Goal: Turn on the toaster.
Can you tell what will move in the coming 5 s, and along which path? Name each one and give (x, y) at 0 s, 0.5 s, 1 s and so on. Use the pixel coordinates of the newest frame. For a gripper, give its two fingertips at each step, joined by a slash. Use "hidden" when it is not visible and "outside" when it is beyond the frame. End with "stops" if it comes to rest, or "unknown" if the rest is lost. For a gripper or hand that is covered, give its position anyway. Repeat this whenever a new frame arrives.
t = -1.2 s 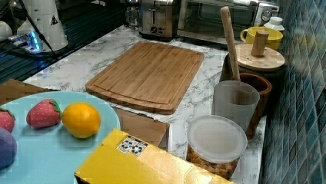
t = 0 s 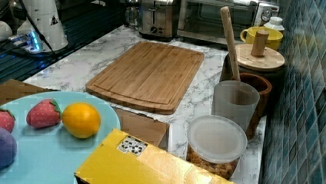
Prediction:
toaster lever: (153, 9) (153, 9) (153, 9) (153, 9) (153, 9) (153, 10) (153, 13) (152, 17) (152, 21) stops
black robot gripper: outside outside outside outside outside (150, 3)/(154, 3) (150, 9)/(154, 9) (150, 15)/(154, 15) (151, 19)/(154, 19) stops

